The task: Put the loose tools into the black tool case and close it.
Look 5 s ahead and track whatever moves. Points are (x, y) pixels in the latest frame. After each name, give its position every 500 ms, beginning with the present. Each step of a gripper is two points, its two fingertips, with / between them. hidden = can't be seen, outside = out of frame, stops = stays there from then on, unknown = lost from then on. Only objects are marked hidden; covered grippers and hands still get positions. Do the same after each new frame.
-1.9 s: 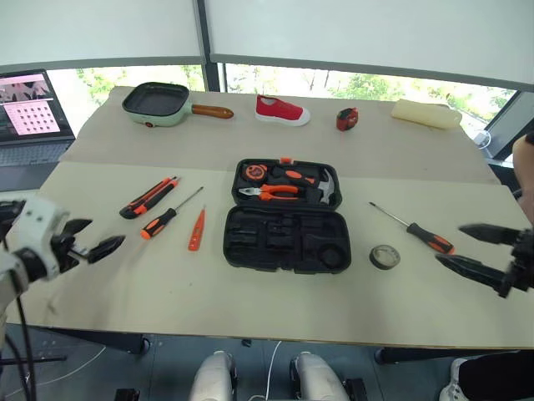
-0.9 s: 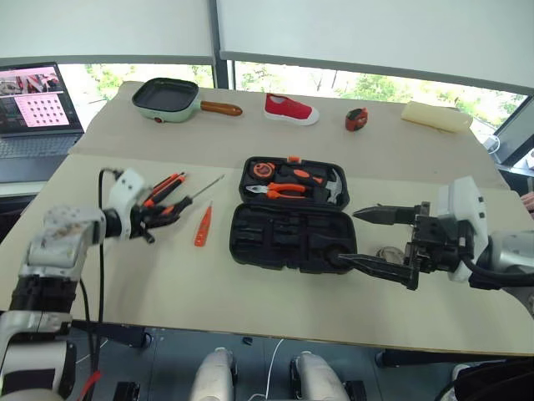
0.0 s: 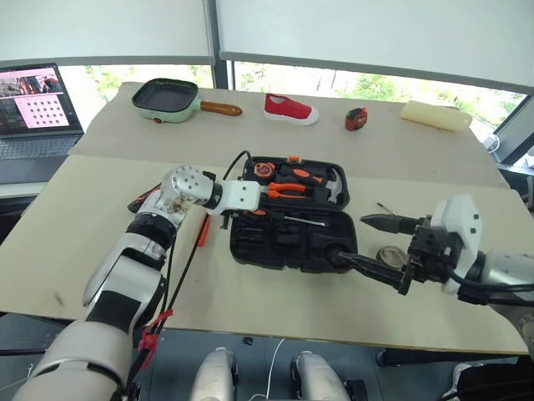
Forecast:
large black and orange screwdriver: (419, 230) (419, 230) (419, 230) (419, 230) (416, 228) (412, 223) (407, 214) (401, 205) (321, 206) (300, 221) (301, 223)
left gripper: (269, 211)/(269, 219) (264, 207)/(264, 217) (268, 206)/(266, 212) (273, 211)/(270, 215) (266, 192)/(263, 207) (265, 196)/(260, 232) (258, 209)/(254, 247) (252, 221)/(248, 262) (236, 215)/(237, 256) (234, 211)/(236, 252) (237, 210)/(239, 249)
right gripper: (360, 219)/(338, 254) (363, 219)/(340, 254) (362, 220)/(340, 255) (363, 223)/(340, 256) (440, 233)/(409, 256) (466, 229)/(437, 245) (441, 221)/(422, 233) (416, 213)/(407, 221) (342, 206)/(339, 217) (322, 216)/(321, 226) (327, 216)/(320, 231)

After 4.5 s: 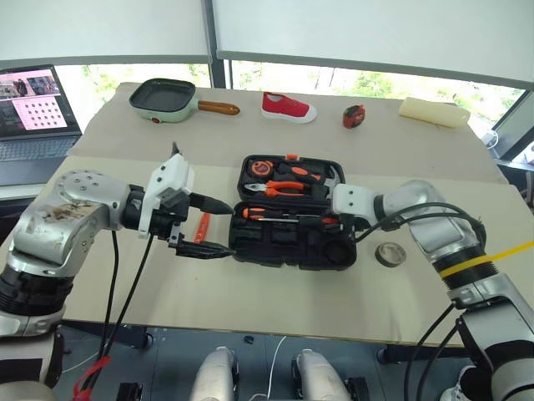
orange voltage tester pen: (203, 225) (203, 225) (203, 225) (203, 225) (203, 225) (203, 225) (201, 225) (200, 225) (199, 224) (195, 210) (252, 216)
left gripper: (234, 211)/(236, 252) (237, 210)/(239, 249) (239, 207)/(240, 246) (238, 206)/(241, 245) (237, 205)/(241, 244) (145, 239)/(170, 259) (157, 227)/(185, 237) (185, 222)/(213, 229) (193, 223)/(206, 226) (188, 211)/(195, 216) (244, 213)/(245, 220)
right gripper: (322, 216)/(321, 226) (327, 216)/(320, 231) (304, 212)/(302, 217) (297, 214)/(296, 219) (291, 216)/(290, 221) (304, 201)/(299, 231) (303, 202)/(295, 240) (298, 209)/(284, 248) (300, 217)/(284, 256) (310, 233)/(298, 274) (318, 237)/(307, 279)

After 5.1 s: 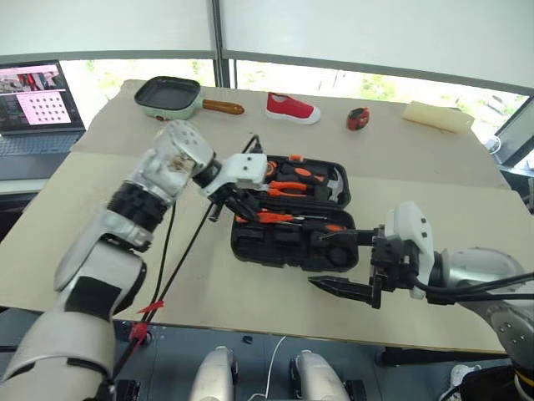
orange voltage tester pen: (267, 218) (264, 227) stops
left gripper: (258, 215)/(258, 222) (256, 223)/(255, 231) (257, 221)/(254, 230) (250, 212)/(244, 223) (269, 208)/(266, 213) (273, 226)/(271, 230) (270, 222)/(269, 226) (275, 224)/(273, 227) (264, 219)/(262, 223) (240, 206)/(239, 211) (113, 220)/(142, 240)
right gripper: (319, 237)/(308, 279) (320, 235)/(305, 274) (320, 235)/(304, 274) (320, 235)/(304, 273) (322, 233)/(305, 271) (321, 235)/(305, 272) (323, 235)/(307, 272) (324, 235)/(308, 271) (323, 232)/(307, 268) (318, 226)/(301, 261) (300, 211)/(288, 249)

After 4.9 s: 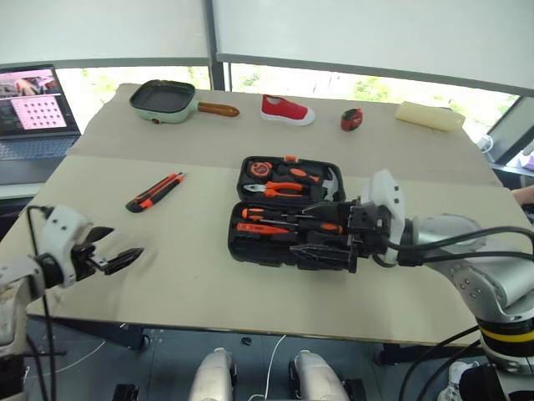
orange and black utility knife: (156, 193) (156, 193) (156, 193) (199, 213) (242, 233) (278, 251) (280, 249) (282, 246) stops
left gripper: (114, 229)/(143, 249) (110, 185)/(136, 206) (142, 194)/(165, 208) (181, 210)/(196, 226) (221, 226)/(227, 244) (254, 238)/(253, 260) (259, 228)/(255, 256) (264, 217)/(258, 253) (259, 231)/(254, 241) (256, 237)/(253, 241) (262, 243)/(259, 247)
right gripper: (302, 211)/(290, 248) (293, 213)/(282, 253) (316, 216)/(298, 254) (329, 222)/(310, 258) (342, 227)/(322, 263) (350, 234)/(329, 267) (349, 233)/(326, 267) (347, 232)/(324, 267) (344, 236)/(322, 269) stops

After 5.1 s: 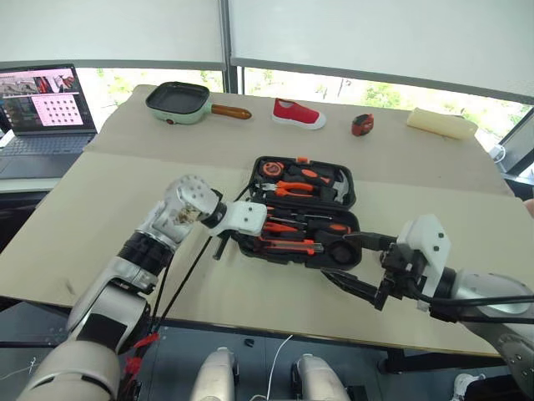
roll of black tape: hidden hidden hidden hidden (390, 256) (379, 253) (361, 248) (344, 242) (340, 248) (337, 252) (337, 253)
left gripper: (264, 244)/(260, 249) (275, 241)/(272, 246) (286, 238)/(283, 242) (279, 232)/(274, 248) (261, 221)/(253, 258) (256, 225)/(250, 266) (253, 227)/(248, 268) (249, 230)/(246, 270) (250, 231)/(246, 271) (245, 226)/(244, 267) (210, 202)/(219, 217)
right gripper: (343, 236)/(320, 270) (344, 237)/(321, 270) (344, 238)/(322, 271) (379, 244)/(354, 272) (437, 253)/(407, 274) (413, 245)/(388, 264) (374, 241)/(359, 255) (336, 236)/(329, 246) (338, 241)/(330, 254) (329, 242)/(316, 273) (383, 209)/(372, 217)

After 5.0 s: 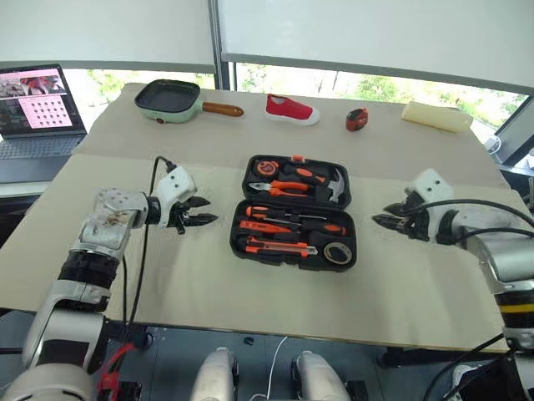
black tool case: (295, 214) (293, 214) (279, 250) (277, 255) (277, 255) (279, 253) (285, 232) (280, 236) (269, 252) (268, 259) (267, 262)
small black and orange screwdriver: (285, 214) (283, 214) (269, 251) (266, 256) (266, 256) (269, 255) (273, 243) (266, 249) (255, 261) (258, 260) (259, 260)
large black and orange screwdriver: (306, 224) (305, 224) (293, 262) (290, 267) (290, 267) (293, 267) (296, 255) (289, 263) (277, 278) stops
orange voltage tester pen: (268, 227) (265, 226) (249, 267) (247, 274) (247, 274) (249, 273) (255, 261) (246, 266) (232, 277) stops
orange and black utility knife: (278, 247) (276, 247) (262, 292) (259, 299) (259, 299) (262, 298) (269, 285) (255, 291) (238, 303) (241, 302) (243, 301)
roll of black tape: (337, 253) (336, 253) (330, 295) (328, 302) (328, 302) (330, 301) (335, 286) (323, 299) (305, 321) stops
left gripper: (210, 202)/(219, 217) (233, 215)/(232, 220) (210, 261)/(209, 267) (190, 251)/(198, 265) (246, 213)/(245, 217) (241, 212)/(239, 218) (235, 200)/(234, 205) (221, 200)/(221, 208) (164, 226)/(184, 236) (179, 220)/(203, 227) (197, 209)/(222, 216)
right gripper: (383, 209)/(372, 217) (354, 222)/(353, 227) (348, 266)/(347, 272) (381, 259)/(370, 273) (327, 215)/(328, 219) (335, 216)/(335, 221) (337, 200)/(338, 206) (348, 211)/(347, 218) (339, 267)/(330, 291) (355, 240)/(339, 256) (365, 221)/(345, 227)

